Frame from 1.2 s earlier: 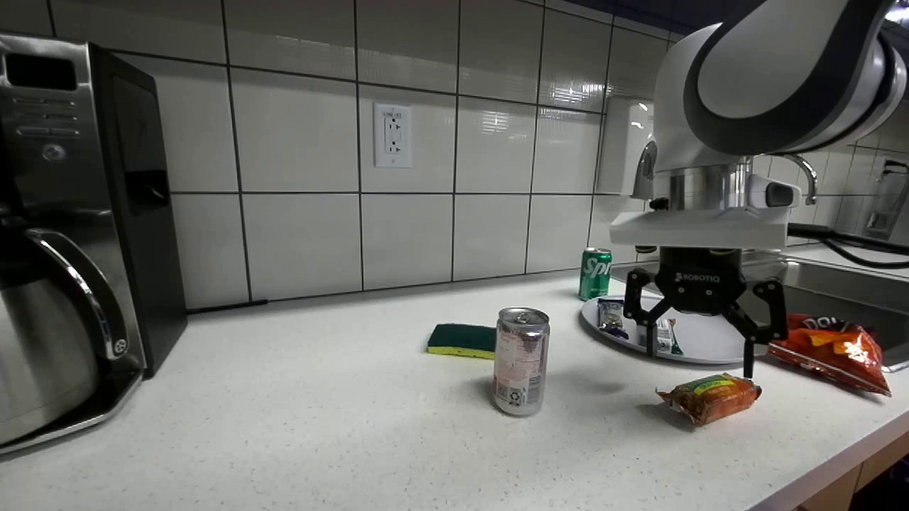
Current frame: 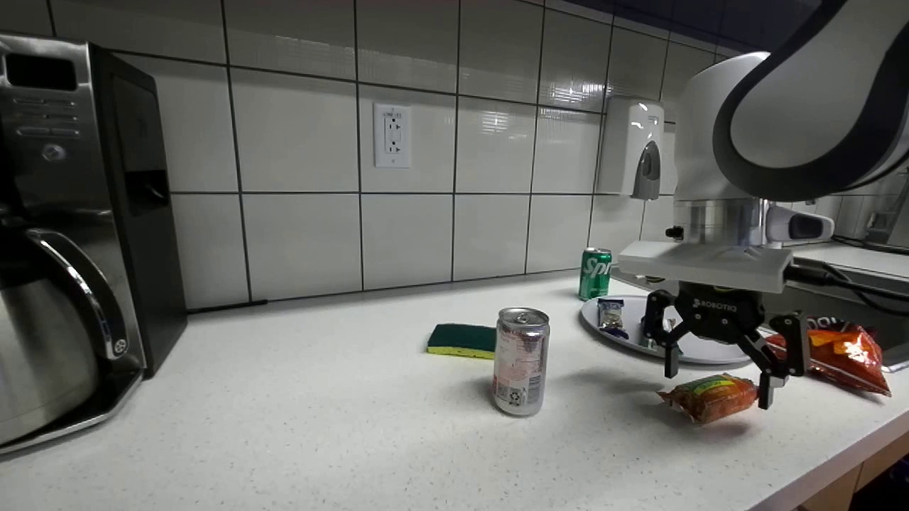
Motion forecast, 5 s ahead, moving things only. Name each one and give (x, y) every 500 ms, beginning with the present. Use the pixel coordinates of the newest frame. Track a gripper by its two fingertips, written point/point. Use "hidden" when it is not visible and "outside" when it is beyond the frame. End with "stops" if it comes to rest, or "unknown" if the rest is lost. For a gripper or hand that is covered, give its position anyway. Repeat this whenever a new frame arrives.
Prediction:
orange snack packet: (710, 397) (709, 389) (708, 381) (713, 371) (742, 351) (767, 332) (753, 328) (740, 325) (733, 332) (714, 339) (712, 338)
gripper: (760, 402)/(673, 376) (737, 403)/(687, 388) (728, 398)/(691, 387) (732, 374)/(695, 363) (766, 352)/(727, 344) (790, 334)/(752, 329) (785, 331)/(749, 328) (756, 327)/(724, 325) (750, 333)/(719, 332) (743, 323)/(701, 323) (750, 311)/(684, 311)

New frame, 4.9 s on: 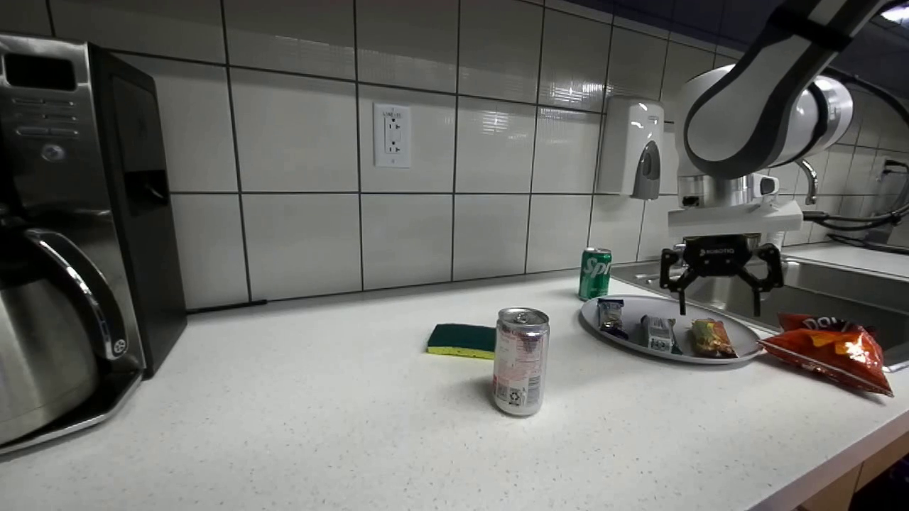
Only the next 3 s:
gripper: (752, 314)/(686, 314) (737, 297)/(672, 296) (720, 286)/(653, 284) (709, 296)/(639, 291) (711, 301)/(641, 296) (718, 305)/(649, 299) (724, 307)/(655, 302)

